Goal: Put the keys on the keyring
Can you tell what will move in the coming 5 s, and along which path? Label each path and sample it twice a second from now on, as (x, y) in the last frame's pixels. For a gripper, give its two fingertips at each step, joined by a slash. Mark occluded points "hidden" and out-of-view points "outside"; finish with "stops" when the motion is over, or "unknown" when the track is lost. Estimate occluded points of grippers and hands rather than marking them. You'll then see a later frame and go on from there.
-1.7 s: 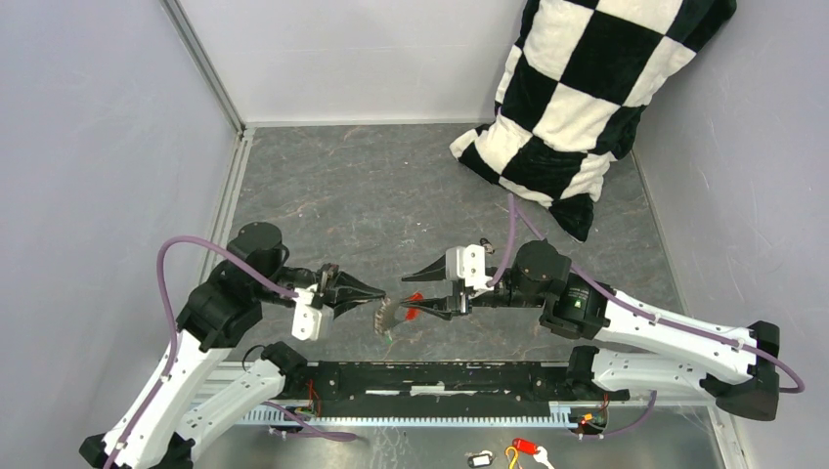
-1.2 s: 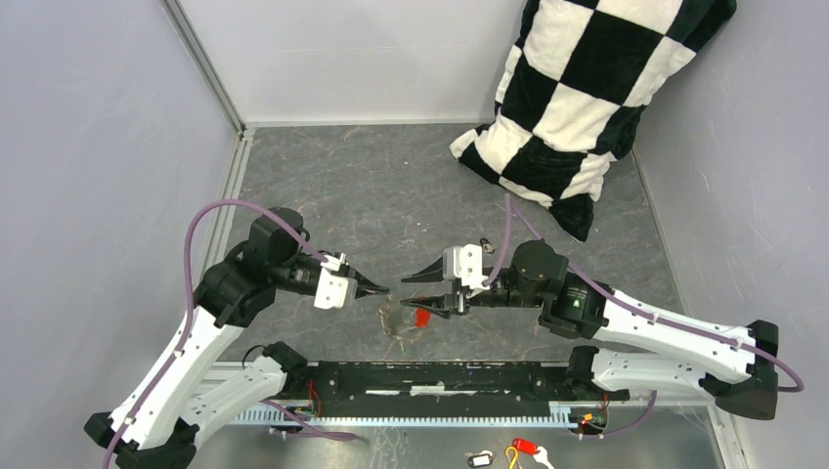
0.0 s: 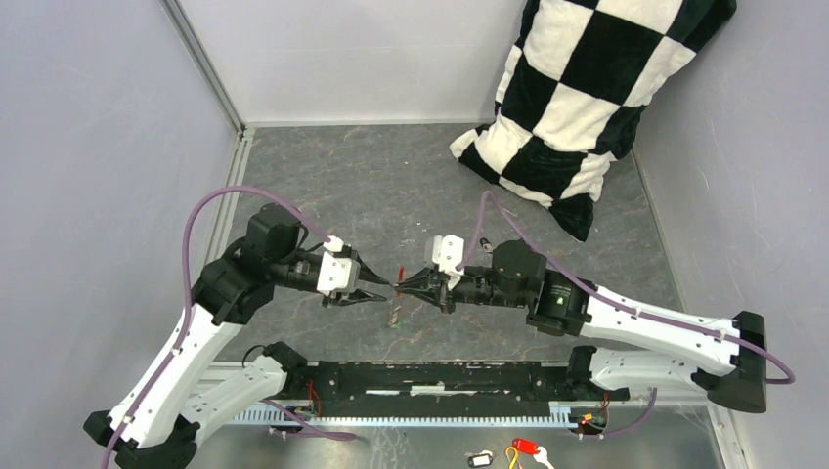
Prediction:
large keyring with red grip: (398, 295) (399, 303) (400, 309) (395, 306) (396, 307) (397, 309) (394, 308) (393, 311) (395, 315) (397, 310) (389, 328)
key with green tag: (394, 324) (396, 335) (400, 347) (383, 342) (390, 341) (406, 345) (392, 342) (392, 347) (399, 358) (393, 345) (386, 370)
robot's left gripper: (389, 286)/(387, 298) (392, 285)/(391, 298) (394, 294)/(393, 299) (389, 310)/(388, 314) (389, 299)/(388, 302) (390, 300)/(389, 303) (390, 302)/(389, 305) (390, 303)/(389, 306) (390, 304)/(390, 304) (390, 305)/(390, 305) (385, 315)/(385, 315)
robot's right gripper: (396, 285)/(396, 285) (396, 289)/(396, 289) (394, 297)/(394, 297) (393, 298)/(393, 298) (391, 301)/(391, 301) (389, 301)/(389, 301) (387, 300)/(387, 300) (387, 296)/(387, 296) (387, 296)/(387, 296) (395, 314)/(395, 288) (418, 298)/(422, 273)

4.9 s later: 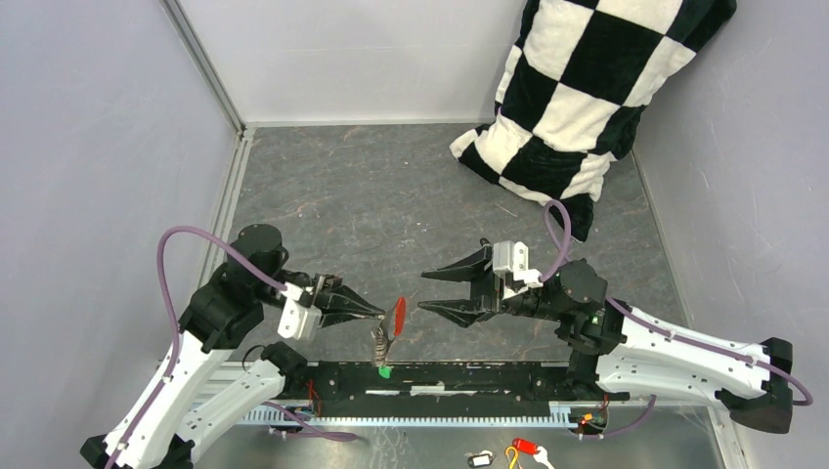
large keyring with red grip: (389, 329) (395, 322) (400, 315) (403, 313) (401, 320) (399, 326) stops
key with green tag: (385, 371) (393, 361) (401, 351) (405, 348) (402, 356) stops
key with black head: (487, 245) hidden hidden hidden hidden hidden (468, 255) stops
robot's right gripper: (418, 300)/(421, 274) (425, 288)/(433, 263) (435, 261)/(458, 236) (484, 269)/(504, 256) (487, 257)/(499, 249) (482, 250)/(492, 244) (482, 253)/(483, 253) (468, 251)/(469, 250) (472, 257)/(479, 248) stops

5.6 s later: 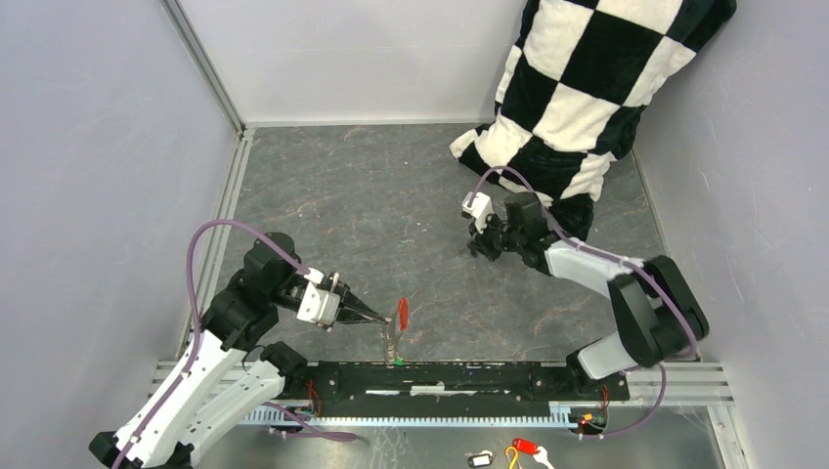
large keyring with red grip: (396, 326) (397, 318) (399, 313) (402, 293) (400, 274) (398, 283) (398, 289) (397, 292) (396, 295) (397, 295) (400, 287)
key with green tag: (398, 360) (398, 357) (398, 353) (404, 334) (405, 310) (402, 323) (401, 328) (400, 328) (399, 333) (400, 333) (403, 321)
key with black head: (471, 251) (450, 273) (455, 295) (436, 291) (414, 292) (407, 292) (405, 292) (403, 293) (401, 294) (404, 295) (407, 298)
robot's left gripper: (390, 321)/(390, 321) (393, 304)/(393, 304) (394, 303)/(394, 303) (399, 283)/(399, 283) (396, 262)/(396, 262) (391, 276)/(391, 276) (392, 281)/(392, 281) (391, 284)/(391, 284) (391, 287)/(391, 287) (391, 288)/(391, 288) (394, 280)/(394, 280)
robot's right gripper: (467, 245)/(467, 245) (449, 276)/(449, 276) (454, 294)/(454, 294) (436, 283)/(436, 283) (410, 285)/(410, 285) (402, 284)/(402, 284) (401, 284)/(401, 284) (399, 282)/(399, 282) (397, 284)/(397, 284) (396, 284)/(396, 284) (403, 287)/(403, 287)

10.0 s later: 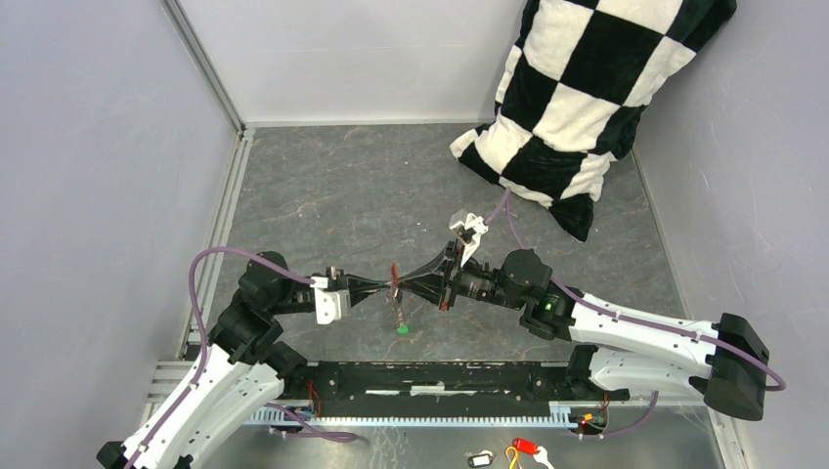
large keyring with red grip: (395, 291) (395, 294) (396, 292) (396, 288) (399, 301) (403, 313) (407, 318) stops
key with green tag: (403, 329) (402, 332) (403, 329) (402, 323) hidden hidden hidden hidden (382, 324) stops
key with black head: (399, 294) (399, 294) (398, 291) (398, 286) hidden hidden hidden hidden (452, 317) (453, 313) hidden
robot's right gripper: (397, 280)/(397, 280) (397, 280)/(397, 280) (394, 280)/(394, 280) (392, 274)/(392, 274) (385, 275)/(385, 275) (383, 282)/(386, 278) (384, 284)/(390, 274) (449, 323)/(467, 301) (459, 332)/(473, 311) (461, 322)/(461, 320) (444, 301)/(444, 301)

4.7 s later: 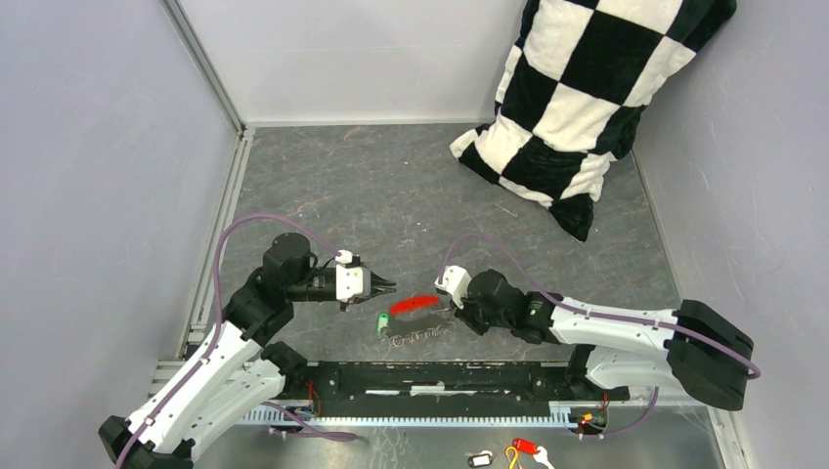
large keyring with red grip: (417, 319) (409, 314) (401, 321) (399, 322) (388, 320) (390, 316) (394, 313) (395, 312) (397, 312) (391, 308) (389, 312)
key with green tag: (383, 324) (380, 328) hidden (409, 337) (409, 339) (408, 341) (412, 342) (412, 336) (412, 332) (401, 326) (398, 331)
robot's left gripper: (396, 286)/(396, 288) (397, 288)/(397, 296) (401, 285)/(400, 303) (400, 301)/(398, 311) (398, 303)/(398, 305) (398, 303)/(398, 303) (402, 299)/(402, 299) (403, 295)/(403, 295) (403, 289)/(401, 302) (400, 283)/(398, 298) (403, 284)/(401, 295)
robot's right gripper: (459, 316)/(459, 316) (427, 294)/(427, 294) (412, 300)/(412, 300) (404, 301)/(404, 301) (402, 301)/(402, 301) (401, 302)/(401, 302) (415, 304)/(419, 283) (412, 296)/(415, 284) (408, 291)/(408, 291) stops

